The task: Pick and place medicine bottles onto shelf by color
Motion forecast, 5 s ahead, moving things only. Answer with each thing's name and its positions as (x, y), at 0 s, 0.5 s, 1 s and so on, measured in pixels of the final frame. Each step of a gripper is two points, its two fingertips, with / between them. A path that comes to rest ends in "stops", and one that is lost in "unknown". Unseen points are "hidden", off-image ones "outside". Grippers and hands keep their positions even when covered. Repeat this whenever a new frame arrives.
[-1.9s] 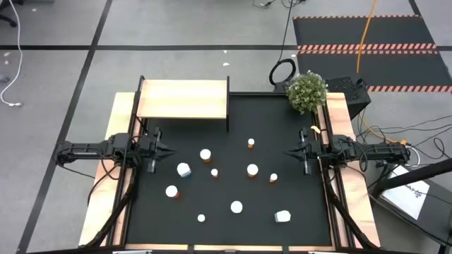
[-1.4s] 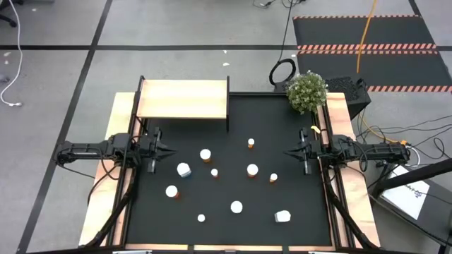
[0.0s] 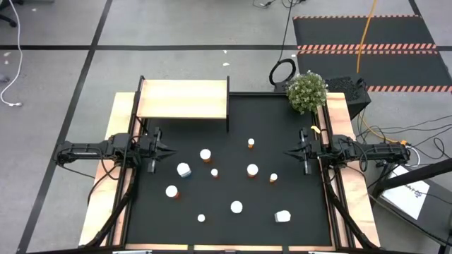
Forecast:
left gripper: (177, 150)/(177, 152) (177, 150)/(177, 152) (177, 150)/(177, 152) (177, 150)/(177, 152) (177, 150)/(177, 152) (177, 150)/(177, 152) (176, 149)/(176, 150) (175, 147)/(175, 149) (177, 150)/(177, 151) (173, 166)/(172, 167) (173, 171)/(164, 189)

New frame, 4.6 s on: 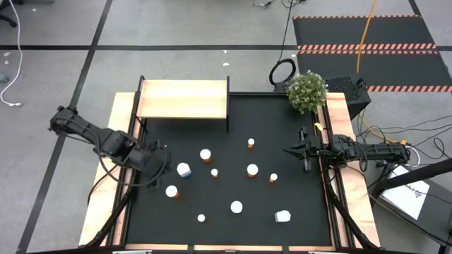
left gripper: (172, 169)/(171, 170) (174, 172)/(162, 193) (180, 178)/(165, 200) (181, 181)/(166, 203) (181, 183)/(167, 204) (181, 185)/(167, 205) (180, 186)/(169, 203) (178, 187)/(170, 199) (180, 185)/(171, 196) (182, 182)/(175, 194) (189, 168)/(184, 181)
right gripper: (283, 149)/(283, 150) (283, 149)/(283, 150) (284, 145)/(284, 146) (280, 145)/(280, 147) (274, 147)/(274, 149) (268, 149)/(268, 150) stops

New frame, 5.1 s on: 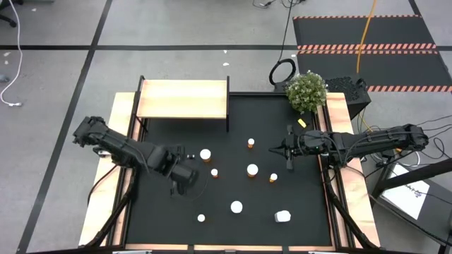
amber pill bottle with white cap: hidden hidden hidden (179, 146) (163, 165) hidden hidden (165, 167) (167, 169) (168, 170) (169, 163)
left gripper: (190, 165)/(186, 178) (188, 144)/(187, 157) (185, 124)/(185, 136) (173, 105)/(175, 116) (171, 113)/(173, 123) (171, 141)/(167, 159) (171, 155)/(163, 175) (171, 161)/(163, 177) (170, 163)/(164, 176) (169, 164)/(163, 176) (169, 158)/(164, 169)
right gripper: (268, 149)/(268, 150) (268, 149)/(268, 150) (268, 149)/(268, 150) (268, 149)/(268, 150) (268, 149)/(268, 150) (268, 149)/(268, 150) (268, 149)/(268, 150) (268, 149)/(268, 150) (268, 148)/(268, 150) (266, 146)/(266, 148) (251, 139)/(251, 142)

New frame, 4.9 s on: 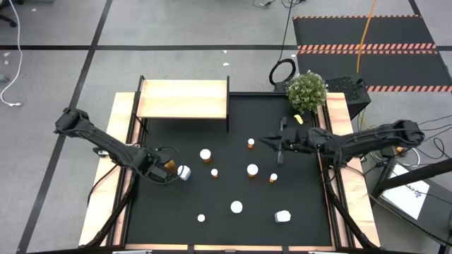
amber pill bottle with white cap: (167, 167) (179, 147) (196, 139) (207, 136) (210, 137) (210, 137) (210, 138) (216, 134) (227, 128) (232, 129) (234, 132)
left gripper: (167, 162)/(162, 173) (178, 143)/(175, 155) (193, 133)/(191, 145) (203, 130)/(202, 142) (206, 131)/(205, 143) (206, 131)/(205, 144) (203, 128)/(202, 148) (198, 125)/(197, 150) (200, 125)/(201, 148) (211, 124)/(211, 145) (220, 124)/(221, 145)
right gripper: (258, 138)/(258, 140) (222, 142)/(223, 150) (215, 132)/(215, 146) (212, 128)/(212, 144) (212, 129)/(212, 144) (212, 131)/(212, 143) (212, 131)/(212, 143) (218, 127)/(218, 139) (229, 122)/(229, 134) (234, 123)/(235, 135) (236, 125)/(238, 137)

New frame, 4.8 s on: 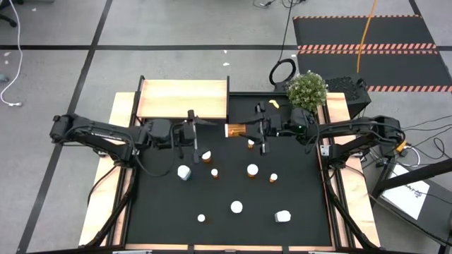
amber pill bottle with white cap: (235, 130) (232, 134) (233, 133) (233, 133) (234, 133) (233, 133) (230, 132) (207, 119) (186, 108) (175, 102) (168, 98)
left gripper: (217, 124)/(218, 143) (225, 125)/(226, 147) (225, 122)/(227, 145) (227, 124)/(229, 143) (228, 126)/(230, 141) (227, 127)/(229, 141) (223, 126)/(225, 140) (200, 114)/(203, 127) (179, 103)/(183, 116) (168, 98)/(174, 110) (162, 95)/(168, 106)

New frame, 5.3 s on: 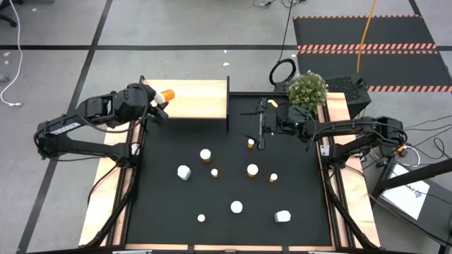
amber pill bottle with white cap: (165, 97) (158, 93) (157, 90) hidden hidden hidden hidden hidden hidden hidden (156, 85)
left gripper: (158, 92)/(165, 103) (153, 88)/(161, 98) (151, 85)/(159, 94) (148, 82)/(158, 90) (146, 81)/(157, 87) (146, 80)/(158, 86) (145, 77)/(157, 82) (144, 75)/(157, 79) (147, 78)/(159, 82) stops
right gripper: (239, 114)/(239, 133) (241, 107)/(239, 125) stops

